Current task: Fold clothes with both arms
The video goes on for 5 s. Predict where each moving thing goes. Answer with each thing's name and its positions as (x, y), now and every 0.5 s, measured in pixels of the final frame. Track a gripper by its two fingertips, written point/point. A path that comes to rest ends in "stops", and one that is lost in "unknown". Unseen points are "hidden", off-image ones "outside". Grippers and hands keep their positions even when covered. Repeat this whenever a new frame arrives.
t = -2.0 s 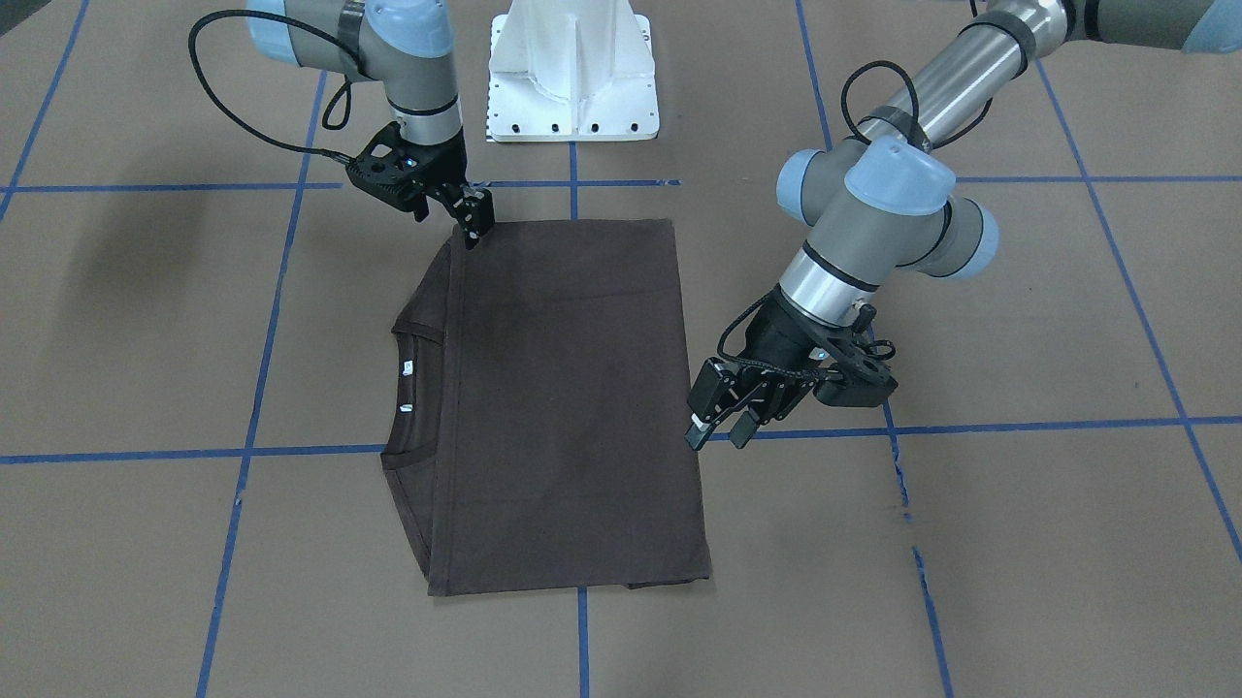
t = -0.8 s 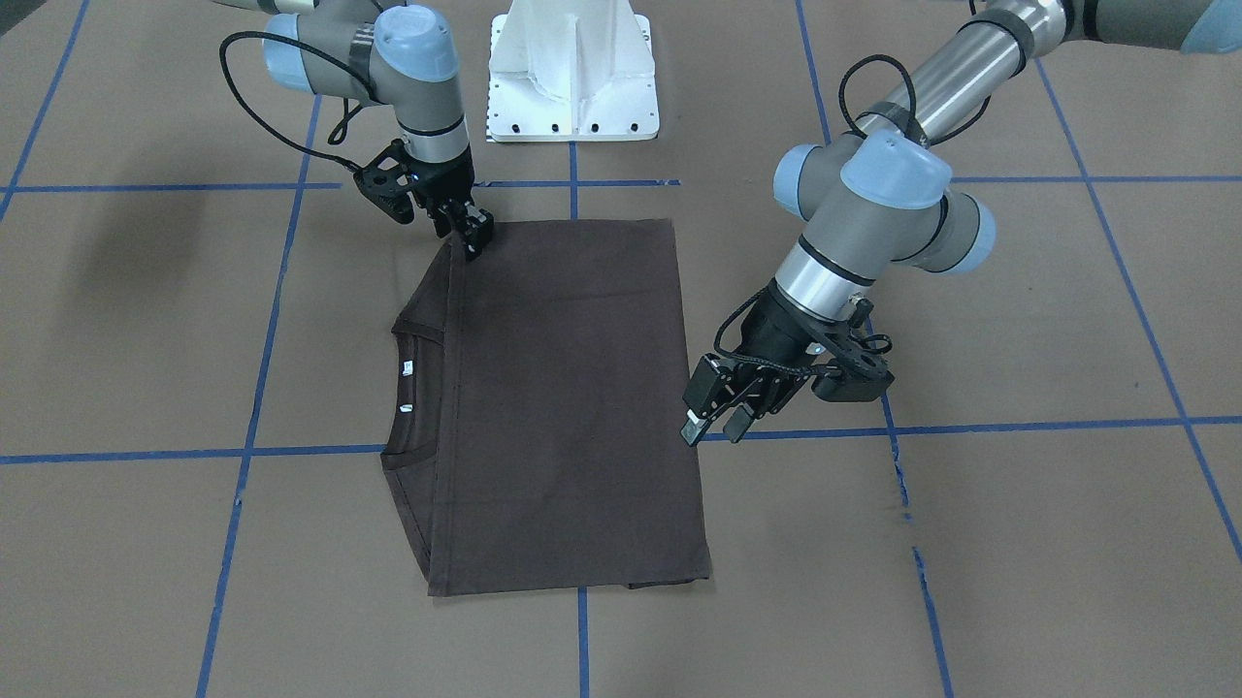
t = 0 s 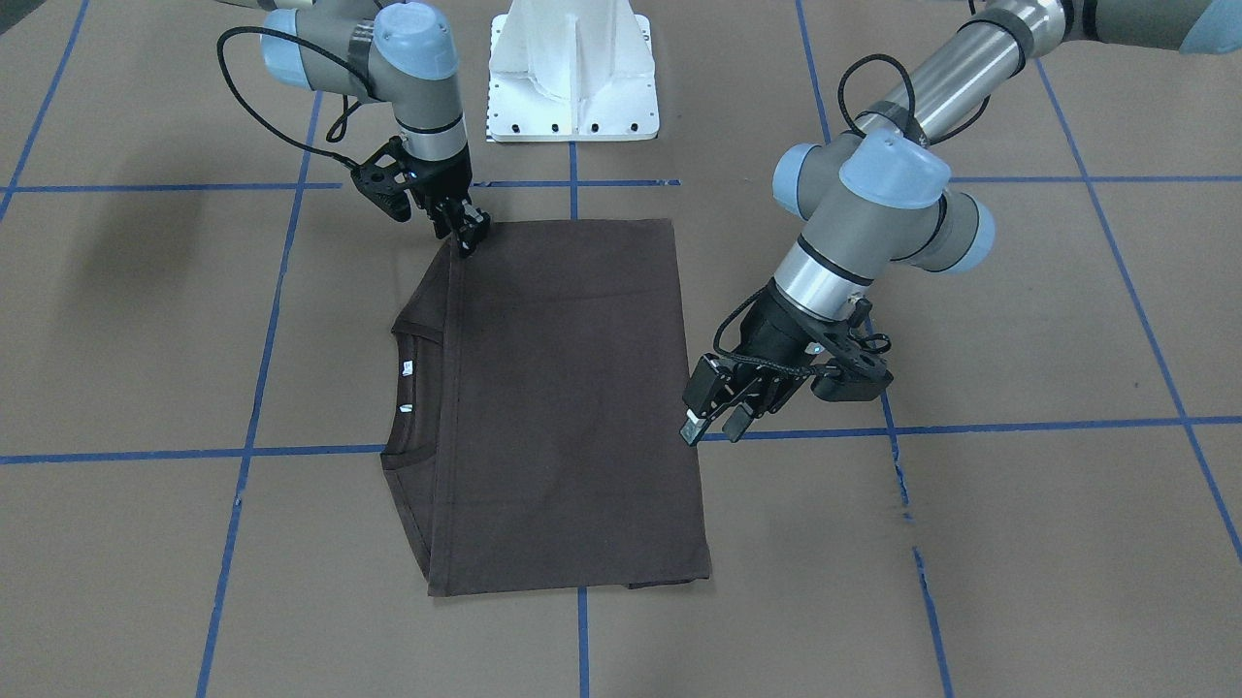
dark brown T-shirt: (549, 411) (546, 405) (543, 399) (543, 396) (543, 394) (543, 394) (543, 394) (543, 394) (546, 377) (555, 328) (561, 313)
robot's left gripper: (726, 441)/(686, 444) (726, 441)/(687, 444) (726, 441)/(687, 444) (711, 383)/(676, 387) (687, 252)/(653, 257) (685, 233)/(653, 240) (677, 225)/(646, 232) (666, 224)/(651, 228) (653, 212)/(652, 212) (654, 141)/(653, 142) (644, 135)/(643, 135)
robot's right gripper: (467, 256)/(445, 239) (465, 254)/(448, 240) (462, 243)/(459, 241) (463, 229)/(460, 228) (464, 227)/(461, 226) (464, 227)/(462, 226) (465, 226)/(462, 224) (464, 225)/(462, 224) (466, 219)/(463, 217) (471, 174)/(468, 172) (465, 174)/(463, 173)

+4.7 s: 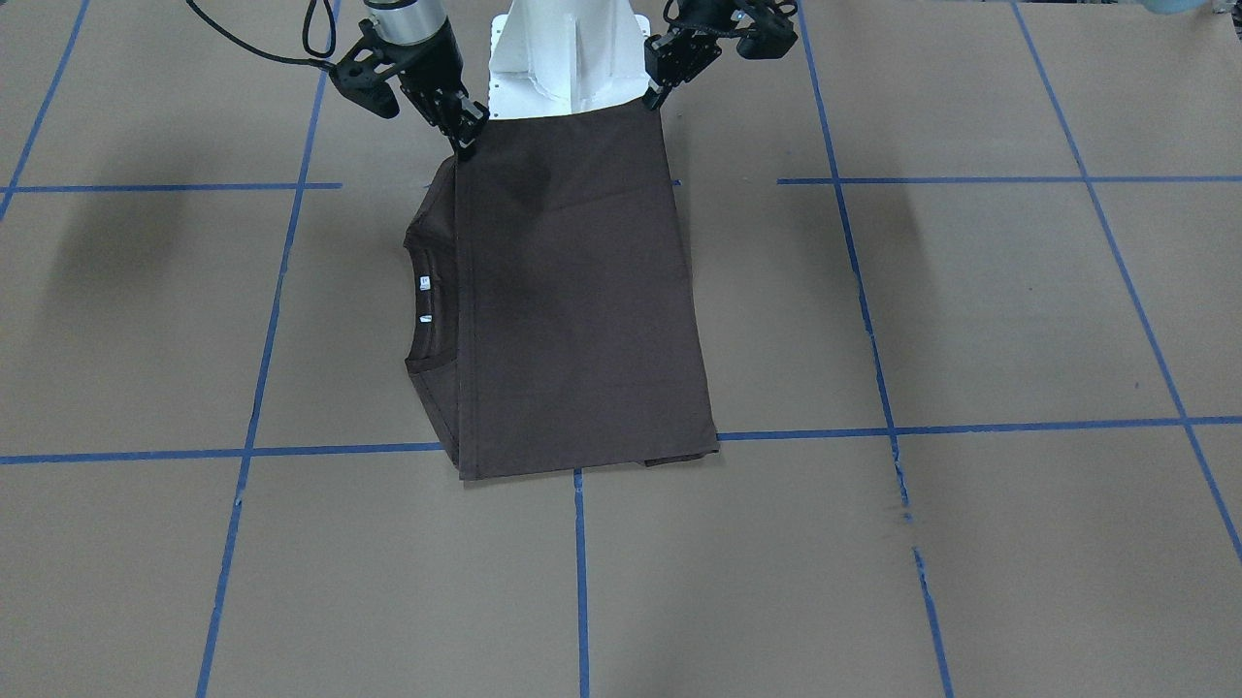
dark brown T-shirt: (561, 301) (561, 325) (561, 350) (562, 373) (565, 392) stops
robot's left gripper: (647, 116)/(646, 117) (640, 175)/(639, 175) (666, 244)/(665, 244) (684, 312)/(683, 312) (724, 448)/(715, 450) (771, 463)/(708, 475) (849, 420)/(779, 417) (1199, 396)/(1109, 375) outside outside outside
robot's right gripper: (469, 160)/(466, 159) (460, 209)/(457, 208) (461, 267)/(458, 265) (465, 324)/(462, 322) (481, 473)/(470, 464) (465, 531)/(418, 489) (291, 507)/(237, 476) outside outside outside outside

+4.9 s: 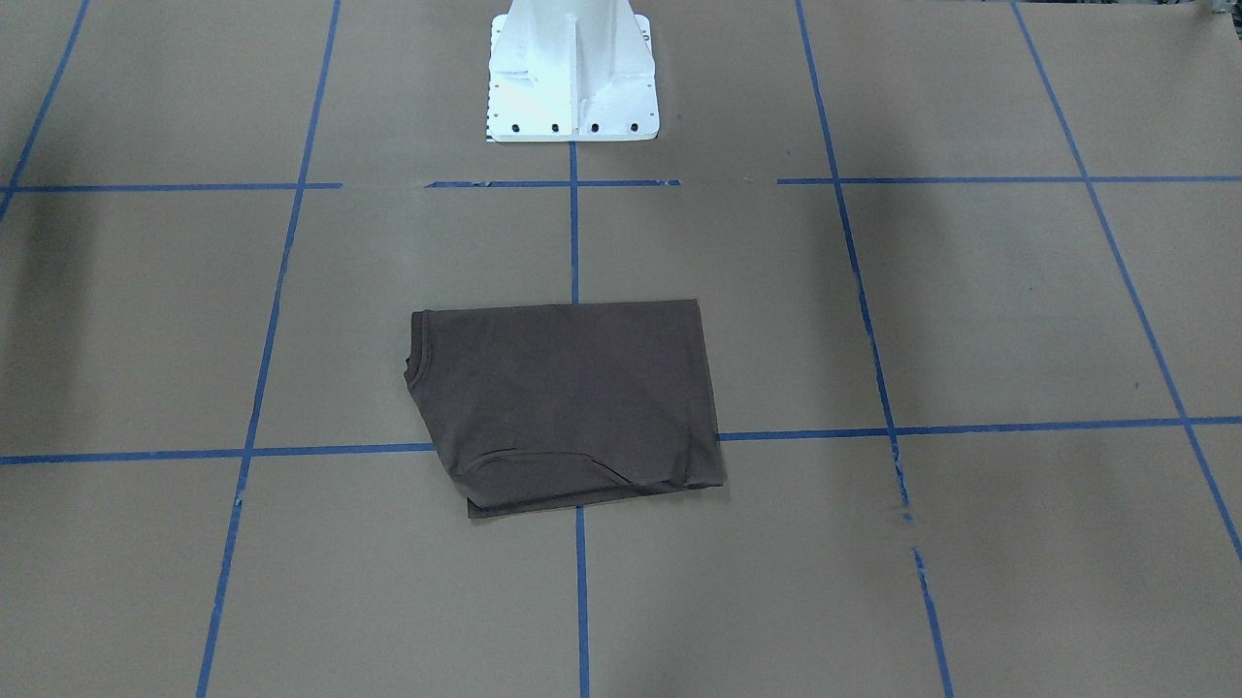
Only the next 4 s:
robot's left gripper: outside outside outside/(1239, 239) outside stops

